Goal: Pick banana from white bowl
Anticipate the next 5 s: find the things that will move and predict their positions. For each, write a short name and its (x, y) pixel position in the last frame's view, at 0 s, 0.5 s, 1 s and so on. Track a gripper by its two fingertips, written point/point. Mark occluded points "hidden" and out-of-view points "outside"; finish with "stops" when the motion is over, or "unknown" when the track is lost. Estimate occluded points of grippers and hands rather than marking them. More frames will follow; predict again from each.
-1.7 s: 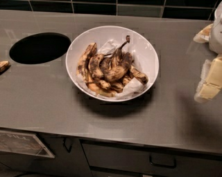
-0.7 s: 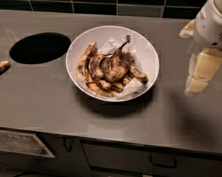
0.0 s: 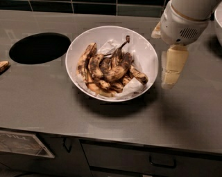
robot gripper: (153, 36)/(166, 87) (146, 34)/(161, 83) (139, 33)/(155, 82) (131, 33)/(149, 81) (125, 33)/(144, 82) (123, 39)/(140, 81) (122, 41)/(140, 81) (121, 42)/(138, 80) (116, 41)/(133, 77) (112, 42)/(129, 75) (111, 45)/(127, 74)

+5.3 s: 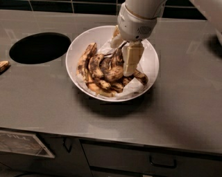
brown-spotted banana: (120, 69) (120, 69) (120, 69) (120, 69) (120, 69) (120, 69) (120, 69) (120, 69) (119, 69) (118, 67) (116, 65)
robot gripper: (113, 47)/(128, 75) (116, 51)/(129, 78) (119, 55)/(130, 82) (118, 57)/(130, 83) (116, 57)/(128, 82) (115, 57)/(127, 81) (114, 59)/(126, 80) (113, 60)/(125, 80) (112, 62)/(124, 80) (112, 61)/(123, 78) (113, 61)/(121, 75)

